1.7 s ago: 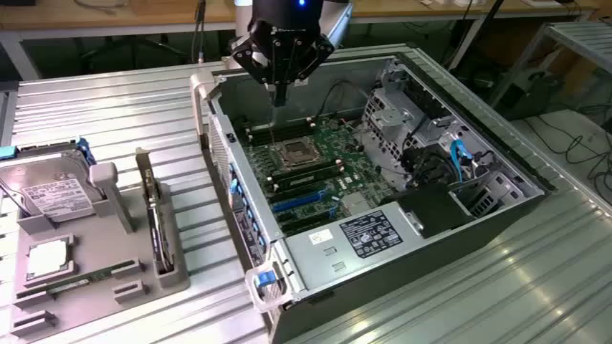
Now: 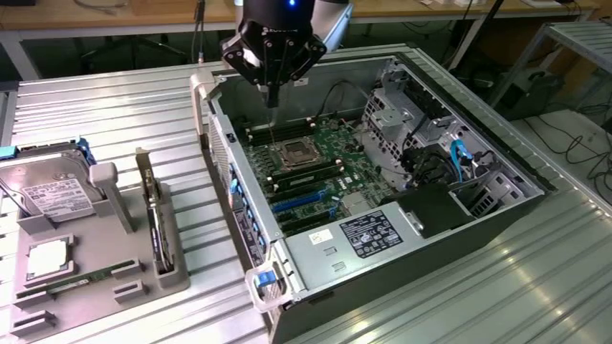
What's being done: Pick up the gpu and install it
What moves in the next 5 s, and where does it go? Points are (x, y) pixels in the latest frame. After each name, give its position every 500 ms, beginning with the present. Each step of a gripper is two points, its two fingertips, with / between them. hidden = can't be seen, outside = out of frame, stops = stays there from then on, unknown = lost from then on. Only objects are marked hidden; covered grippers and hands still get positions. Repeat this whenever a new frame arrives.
gripper: (272, 103)/(271, 103) (269, 104)/(269, 104) (268, 104)/(267, 104) (266, 104)/(266, 105) (264, 105)/(264, 105) (263, 105)/(262, 105) (261, 106)/(260, 106) (258, 106)/(258, 106) (256, 107)/(255, 107) stops

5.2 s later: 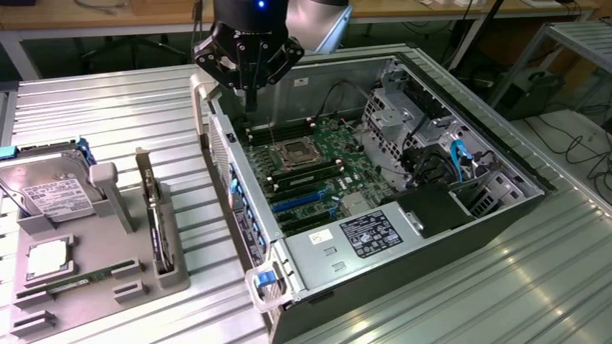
gripper: (250, 108)/(250, 108) (238, 111)/(237, 111) (233, 112)/(232, 112) (230, 113)/(229, 113) (225, 114)/(225, 114) (222, 115)/(221, 115) (218, 117)/(218, 117) (214, 118)/(214, 118) (211, 119)/(211, 119) (208, 120)/(207, 120) (203, 122)/(203, 122)

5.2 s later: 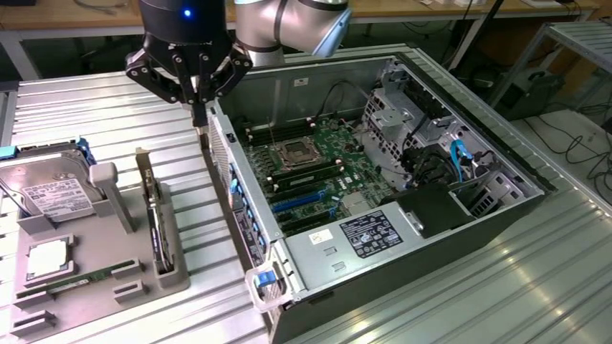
gripper: (201, 122)/(201, 122) (196, 124)/(196, 124) (192, 126)/(191, 126) (187, 127)/(187, 127) (182, 129)/(182, 129) (177, 131)/(176, 131) (172, 133)/(171, 133) (165, 136)/(164, 136) (157, 139)/(157, 139) (150, 141)/(150, 142) (144, 144)/(143, 144)

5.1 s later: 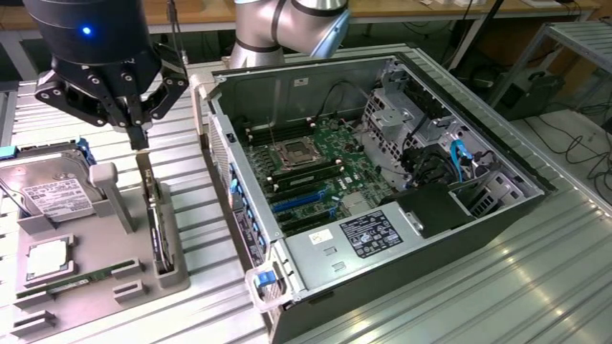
gripper: (142, 144)/(142, 144) (131, 148)/(131, 148) (122, 151)/(121, 151) (110, 156)/(110, 156) (105, 157)/(105, 158) (105, 157)/(105, 158) (105, 157)/(105, 158) (107, 157)/(103, 158) (120, 155)/(90, 160) (132, 151)/(74, 160) (137, 147)/(67, 159)

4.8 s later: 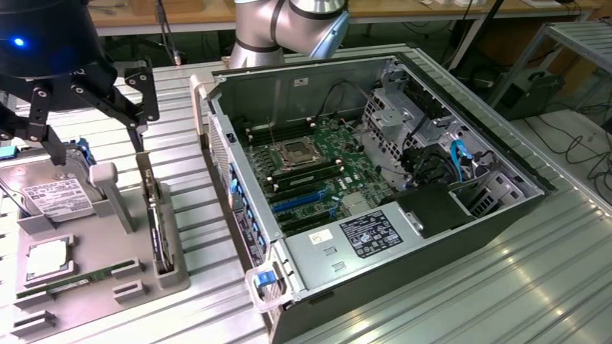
gripper: (136, 149)/(68, 159) (138, 147)/(68, 161) (146, 146)/(78, 160) (149, 148)/(82, 162) (151, 153)/(86, 167) (149, 161)/(95, 172) (149, 166)/(100, 177) (150, 169)/(101, 180) (151, 170)/(102, 182) (152, 174)/(104, 185) (153, 176)/(105, 187)

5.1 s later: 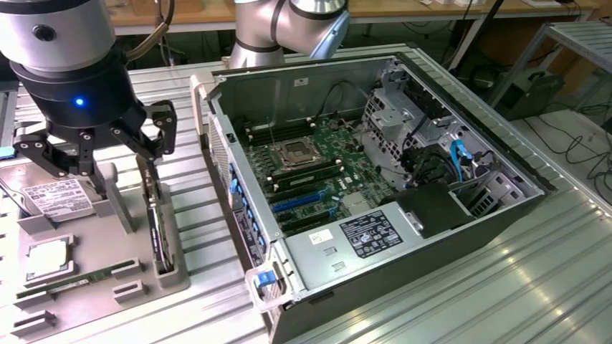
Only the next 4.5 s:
gripper: (153, 177)/(105, 188) (154, 179)/(107, 190) (154, 180)/(107, 191) (155, 181)/(108, 193) (155, 183)/(109, 194) (155, 184)/(109, 195) stops

